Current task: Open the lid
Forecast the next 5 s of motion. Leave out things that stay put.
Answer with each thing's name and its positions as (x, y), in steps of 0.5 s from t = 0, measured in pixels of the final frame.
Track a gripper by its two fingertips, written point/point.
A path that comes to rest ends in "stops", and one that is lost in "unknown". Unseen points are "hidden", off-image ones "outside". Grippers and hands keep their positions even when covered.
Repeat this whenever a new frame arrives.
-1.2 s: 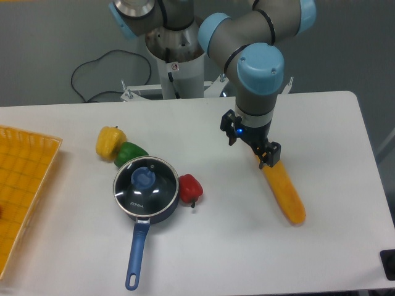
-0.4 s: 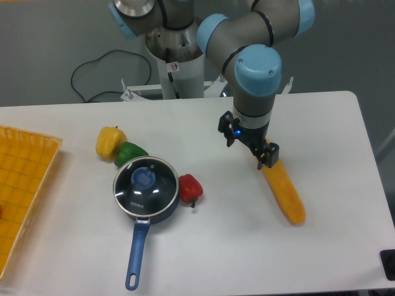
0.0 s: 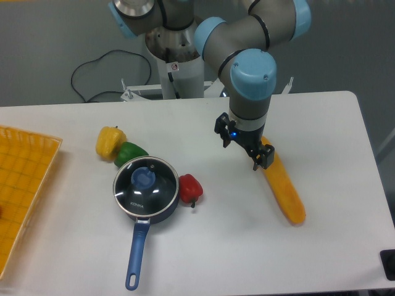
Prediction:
gripper: (256, 167)/(228, 146) (253, 166)/(224, 147) (249, 170)/(217, 155) (240, 173)/(208, 157) (226, 180)/(195, 163) (205, 185)/(174, 169) (179, 191)/(151, 173) (161, 191)/(134, 172) (158, 190)/(131, 171) (155, 187)/(129, 169) (155, 187)/(129, 169)

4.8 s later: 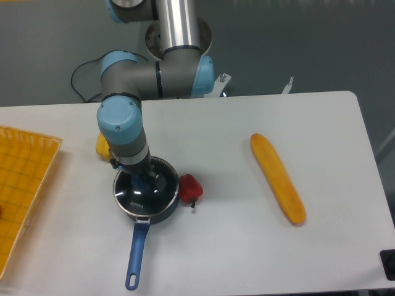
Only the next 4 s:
glass lid with blue knob: (146, 186) (146, 186) (146, 186) (147, 186) (147, 186) (147, 187) (157, 187) (175, 184) (188, 184)
gripper: (155, 187)/(129, 169) (154, 187)/(130, 170) (153, 186)/(132, 171) (153, 186)/(134, 172) (153, 186)/(135, 174) (154, 187)/(137, 176) (164, 187)/(148, 174) (183, 184)/(167, 170) (194, 184)/(179, 170)

